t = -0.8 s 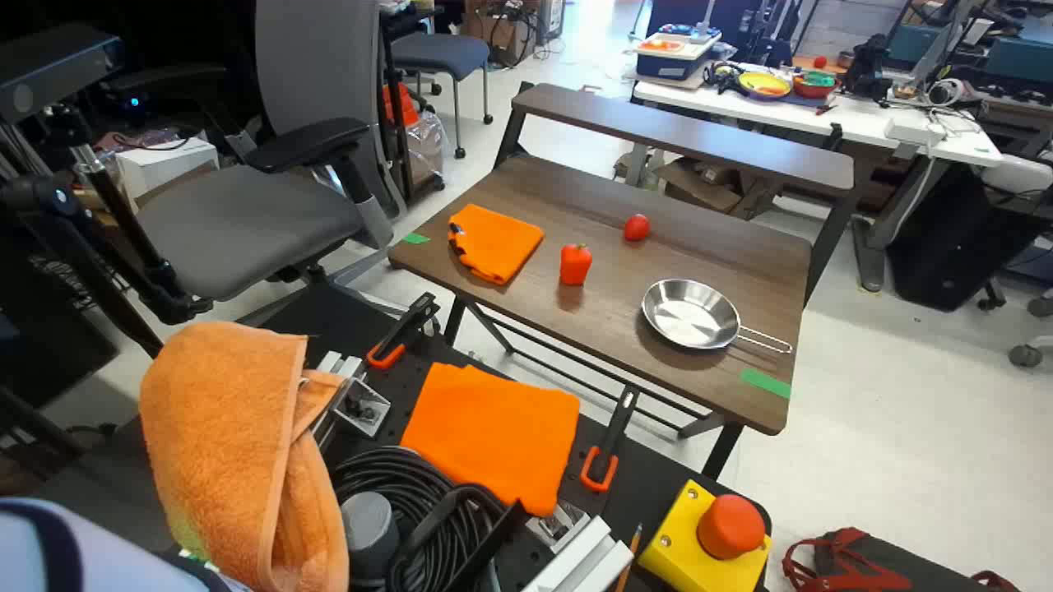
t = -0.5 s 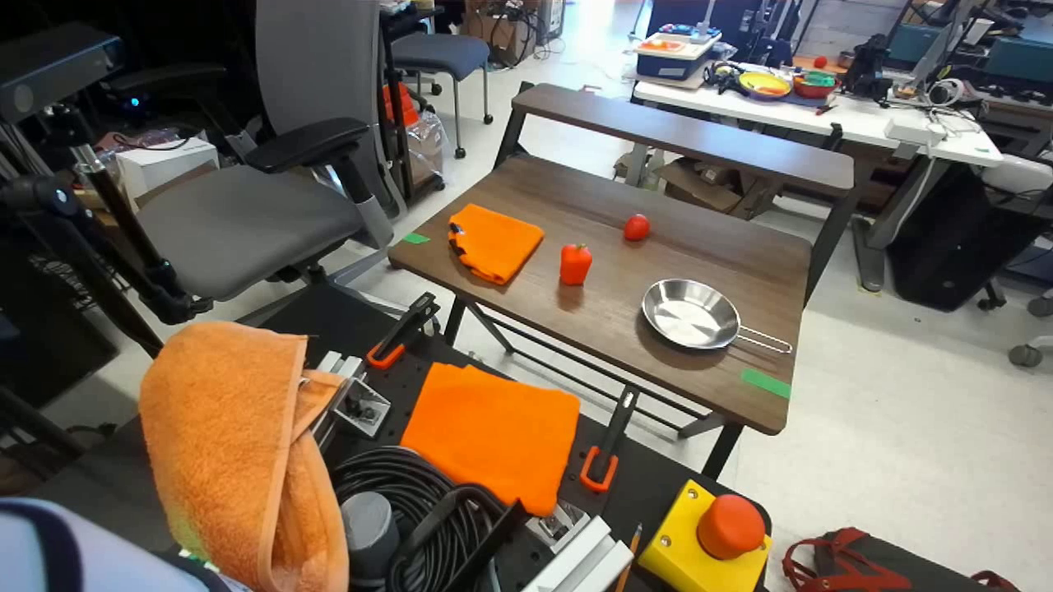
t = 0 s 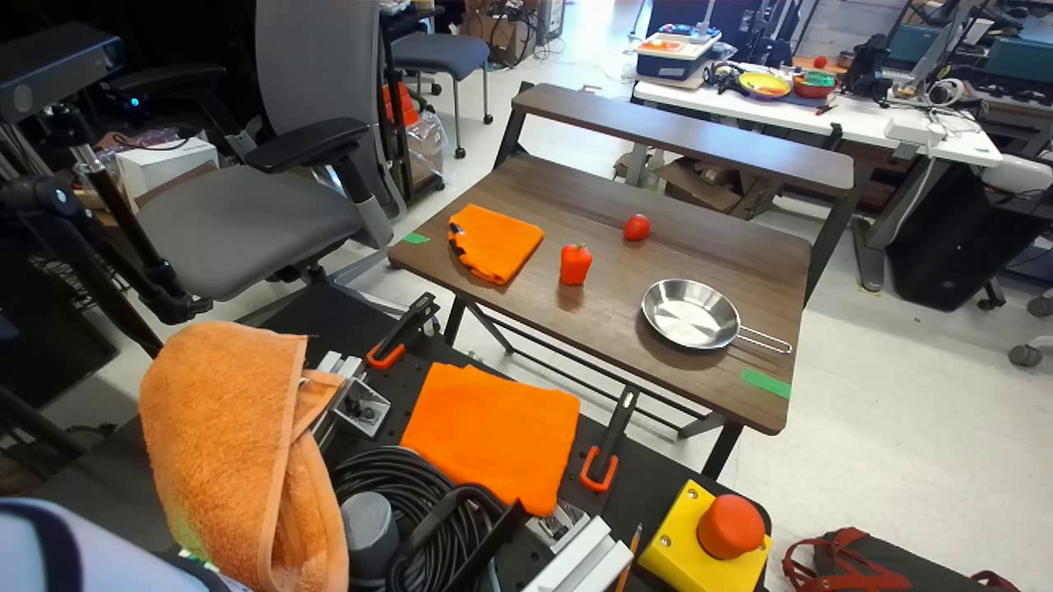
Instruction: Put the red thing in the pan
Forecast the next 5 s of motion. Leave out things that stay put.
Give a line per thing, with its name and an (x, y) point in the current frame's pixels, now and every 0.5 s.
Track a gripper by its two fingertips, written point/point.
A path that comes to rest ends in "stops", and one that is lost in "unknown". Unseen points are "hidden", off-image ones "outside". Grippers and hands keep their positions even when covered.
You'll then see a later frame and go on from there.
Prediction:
small red tomato: (637, 227) (637, 227) (637, 227) (637, 227) (637, 227) (637, 227) (637, 227) (637, 227) (638, 226) (649, 216) (660, 220)
gripper: outside outside (665, 70)/(599, 44) (705, 140)/(653, 111) (687, 176)/(651, 145) (666, 191)/(640, 163) (654, 217)/(632, 191) (644, 238)/(625, 214) (644, 241)/(631, 225) (648, 229)/(639, 218) (670, 227)/(658, 216)

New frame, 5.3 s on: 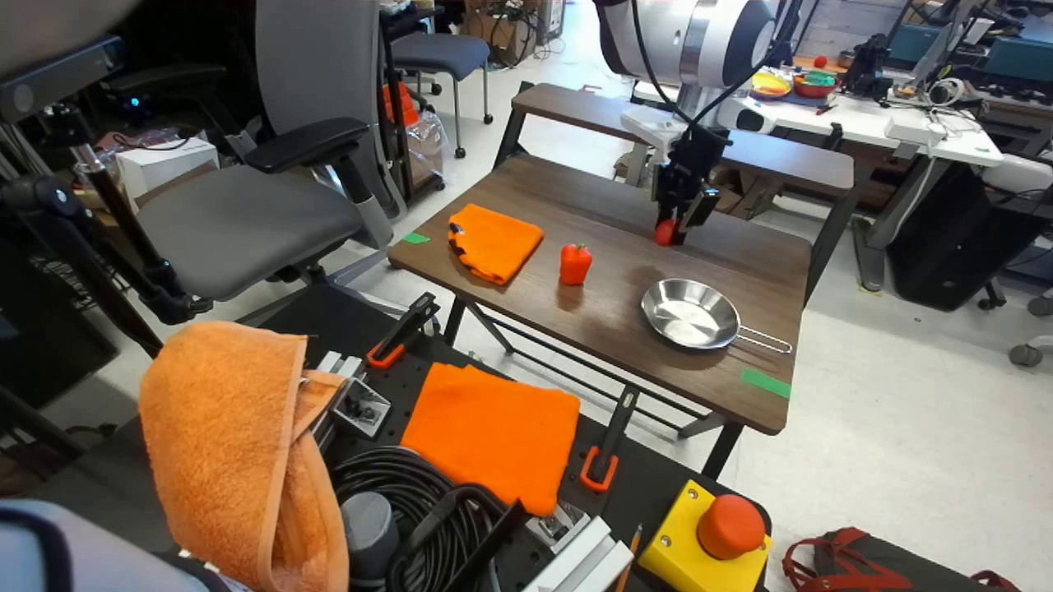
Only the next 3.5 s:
small red tomato: (668, 232) (685, 267) (684, 293) (681, 315) (686, 311) stops
gripper: (675, 244)/(662, 233) (693, 279)/(678, 266) (697, 317)/(679, 301) (691, 329)/(674, 311) (698, 320)/(682, 302) (700, 315)/(685, 297) (698, 329)/(680, 308) (714, 294)/(675, 258)

